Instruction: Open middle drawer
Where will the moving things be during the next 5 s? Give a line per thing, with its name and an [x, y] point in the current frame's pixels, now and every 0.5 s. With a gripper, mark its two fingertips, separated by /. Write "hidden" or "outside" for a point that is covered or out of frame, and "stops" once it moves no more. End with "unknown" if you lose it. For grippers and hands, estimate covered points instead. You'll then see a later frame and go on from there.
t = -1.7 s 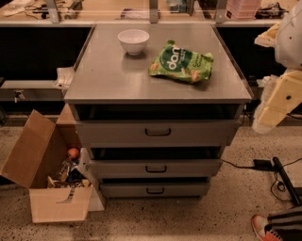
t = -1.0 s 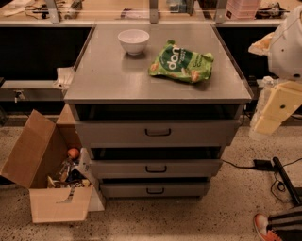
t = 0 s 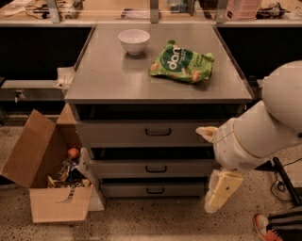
robot gripper: [197, 130]/[209, 210] [179, 154]/[188, 227] [173, 162]/[181, 232] [182, 168]/[191, 230] [186, 169]/[195, 225] [186, 166]/[195, 218] [186, 163]/[196, 210] [187, 156]/[199, 199] [186, 153]/[198, 193] [187, 155]/[194, 183] [188, 158]/[190, 173]

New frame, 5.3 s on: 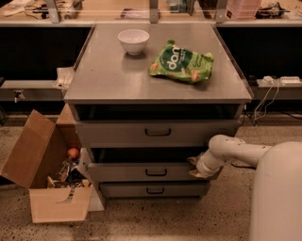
gray drawer with black handle: [156, 167] [155, 169] [155, 169] [156, 169] [156, 169] [156, 169] [156, 169] [156, 171] [156, 172] [156, 175] [156, 178]
robot gripper: [188, 159]/[190, 172] [186, 163]/[189, 175] [186, 164]/[189, 176] [186, 164]/[189, 178] [186, 164]/[190, 183] [186, 157]/[197, 193] [185, 159]/[199, 200] [185, 165]/[197, 201] [186, 171]/[194, 201] [187, 177]/[194, 200] [188, 183]/[194, 200]

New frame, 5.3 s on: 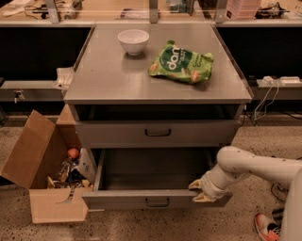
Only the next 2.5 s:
robot gripper: [189, 187]/[193, 200] [189, 189]/[193, 201] [189, 190]/[194, 203] [190, 188]/[197, 206] [190, 181]/[205, 213] [191, 174]/[213, 219]

